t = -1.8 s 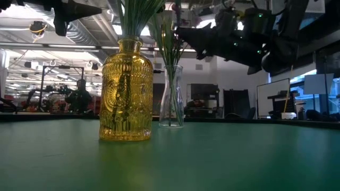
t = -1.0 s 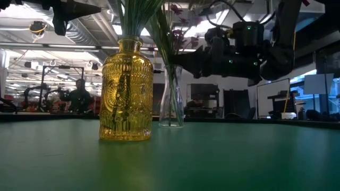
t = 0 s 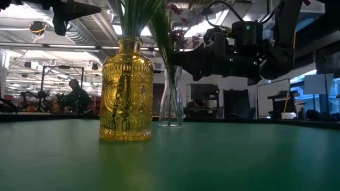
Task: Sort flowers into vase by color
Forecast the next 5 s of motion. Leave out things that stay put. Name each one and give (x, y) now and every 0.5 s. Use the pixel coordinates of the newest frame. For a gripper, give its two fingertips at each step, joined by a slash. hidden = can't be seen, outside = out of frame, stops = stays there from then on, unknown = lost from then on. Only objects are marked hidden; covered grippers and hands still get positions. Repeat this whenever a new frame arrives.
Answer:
purple flower with long green stem: (164, 42) (163, 42) (166, 43) (171, 43) (169, 46) stops
robot's left gripper: (101, 9)/outside (100, 7)/outside (98, 3)/outside (97, 2)/outside (96, 1)/outside outside outside outside (107, 12)/(106, 1) (102, 22)/(102, 19) (88, 13)/(88, 13)
robot's right gripper: (171, 62)/(170, 64) (172, 61)/(170, 67) (173, 59)/(170, 66) (182, 56)/(180, 63) (171, 53)/(170, 59) (188, 46)/(185, 53) (205, 34)/(202, 41) (210, 36)/(207, 42) (229, 41)/(225, 49) (238, 46)/(233, 53) (252, 35)/(246, 43)

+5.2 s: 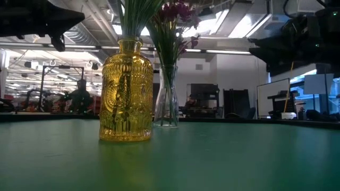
robot's left gripper: (84, 16)/(84, 16) (85, 31)/(85, 31) (86, 36)/(86, 36) (86, 37)/(86, 37) (84, 35)/(84, 35) (84, 32)/(84, 32) (82, 27)/(82, 27) (82, 28)/(82, 28) (81, 35)/(81, 35) stops
robot's right gripper: (254, 42)/(249, 50) (253, 62)/(252, 64) (253, 69)/(253, 69) (255, 75)/(255, 75) (255, 54)/(255, 54) (258, 51)/(258, 52) (263, 58)/(263, 58) (275, 35)/(274, 35) (267, 47)/(267, 47) (265, 57)/(265, 57) (265, 56)/(264, 57)

